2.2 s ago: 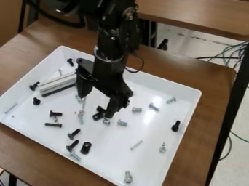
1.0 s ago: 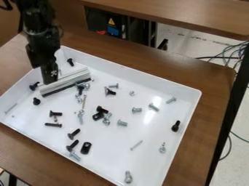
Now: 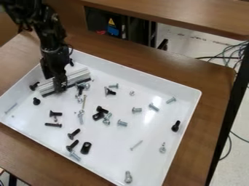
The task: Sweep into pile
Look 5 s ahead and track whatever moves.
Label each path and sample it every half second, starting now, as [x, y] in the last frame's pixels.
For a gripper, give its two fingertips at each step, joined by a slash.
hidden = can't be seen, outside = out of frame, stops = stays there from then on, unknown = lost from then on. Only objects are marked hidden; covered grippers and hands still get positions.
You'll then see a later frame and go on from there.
aluminium bar: [65, 82] [62, 81] [46, 82] [40, 88] [45, 84] [52, 77] [71, 81] [110, 101] [123, 102] [95, 77] [64, 69]
black countersunk screw: [34, 86] [34, 86] hidden [27, 95] stops
short black bolt: [36, 101] [36, 101] hidden hidden hidden hidden [38, 82] stops
short black bolt: [70, 62] [70, 62] [70, 62] [70, 62] [73, 63] [77, 64] [96, 73] [138, 95] [164, 111] [165, 114] [165, 114]
short black bolt: [110, 92] [110, 92] [110, 92] [110, 92] [110, 92] [110, 92] [118, 98] [139, 114] [156, 125] [164, 129] [160, 130]
black screw: [81, 90] [81, 90] [81, 90] [81, 90] [81, 90] [81, 90] [91, 97] [118, 117] [134, 131] [135, 136] [135, 136]
black socket bolt: [102, 110] [102, 110] [102, 110] [102, 110] [102, 110] [102, 110] [108, 115] [122, 128] [130, 137] [131, 140] [131, 140]
black oblong nut: [98, 116] [98, 116] [98, 116] [98, 116] [98, 116] [98, 116] [103, 121] [115, 134] [123, 143] [125, 144] [125, 144]
silver bolt: [154, 107] [154, 107] [154, 107] [154, 107] [154, 107] [154, 107] [156, 108] [163, 112] [168, 115] [171, 117] [171, 117]
short silver bolt: [137, 110] [137, 110] [137, 110] [137, 110] [137, 110] [137, 110] [140, 114] [149, 123] [160, 130] [172, 132] [170, 132]
short silver bolt: [122, 123] [122, 123] [122, 123] [122, 123] [122, 123] [122, 123] [126, 124] [135, 128] [143, 131] [149, 133] [150, 133]
silver screw: [114, 86] [114, 86] [114, 86] [114, 86] [114, 86] [114, 86] [121, 92] [141, 106] [154, 116] [156, 117] [156, 117]
silver nut: [132, 93] [132, 93] [132, 93] [132, 93] [132, 93] [132, 93] [137, 98] [150, 110] [160, 119] [163, 122] [163, 122]
silver screw: [81, 118] [81, 118] [81, 118] [81, 118] [81, 118] [81, 118] [81, 120] [80, 123] stops
robot gripper: [54, 77]/[60, 92] [53, 82]/[57, 92] [36, 87]/[46, 93] [29, 95]/[42, 99] [35, 90]/[47, 95] [42, 82]/[52, 88] [60, 84]/[69, 92] [96, 104]/[105, 113] [109, 105]/[117, 114] [84, 81]/[89, 88] [54, 70]/[54, 78]

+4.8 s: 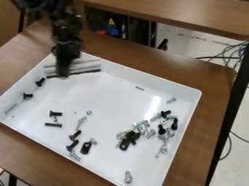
aluminium bar: [73, 69] [55, 70] [58, 75] [50, 87] [47, 96] [80, 110] [114, 128] [111, 114] [71, 88] [45, 91] [50, 101]
black countersunk screw: [28, 96] [28, 96] [28, 96] [27, 101] [30, 111] [68, 127] [104, 149] [95, 161] [92, 160] stops
short black bolt: [40, 82] [39, 82] [39, 83] [32, 100] [40, 111] [76, 126] [112, 146] [119, 156] stops
black socket bolt: [131, 140] [131, 140] [131, 140] [131, 140] [131, 140] [131, 140] [141, 144] [144, 146] stops
black oblong nut: [125, 144] [125, 144] [125, 144] [125, 144] [125, 144] [125, 144] [137, 152] [144, 154] stops
black countersunk screw: [56, 114] [56, 114] [56, 114] [56, 114] [56, 114] hidden [119, 142] [123, 146] stops
long black screw: [53, 125] [53, 125] [53, 125] [53, 125] [53, 125] [50, 132] [44, 140] stops
black countersunk screw: [75, 136] [75, 136] [75, 136] [75, 136] [75, 136] [78, 138] stops
short silver bolt: [151, 134] [150, 133] [148, 132] [148, 132] [148, 132] [148, 132] [148, 132] [155, 136] stops
silver screw: [79, 124] [79, 124] [79, 124] [79, 124] [79, 124] hidden hidden [126, 159] stops
robot gripper: [63, 69]/[63, 78] [46, 71]/[45, 80] [49, 77]/[48, 87] [42, 90]/[42, 100] [39, 99]/[42, 109] [71, 117]/[80, 125] [105, 134]/[116, 142] [102, 121]/[113, 127] [61, 95]/[70, 101] [32, 98]/[43, 104] [38, 108]/[50, 114]

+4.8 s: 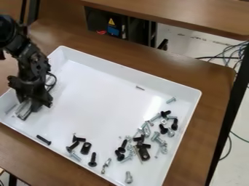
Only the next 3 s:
aluminium bar: [35, 98] [69, 105] [84, 109] [100, 113] [79, 104] [54, 97] [53, 103]
black countersunk screw: [93, 160] [92, 161] [100, 165] [108, 170] stops
black countersunk screw: [79, 139] [81, 140] [91, 146] [102, 152] [101, 155] [97, 156] [97, 156]
black countersunk screw: [72, 147] [73, 147] [74, 148] [76, 150] stops
black oblong nut: [86, 148] [86, 149] [89, 155] [92, 161] stops
robot gripper: [22, 105]/[34, 111] [57, 112]/[69, 118] [74, 115]/[86, 122] [91, 118]/[102, 125] [68, 110]/[80, 117] [41, 104]/[54, 110] [39, 110]/[52, 116]

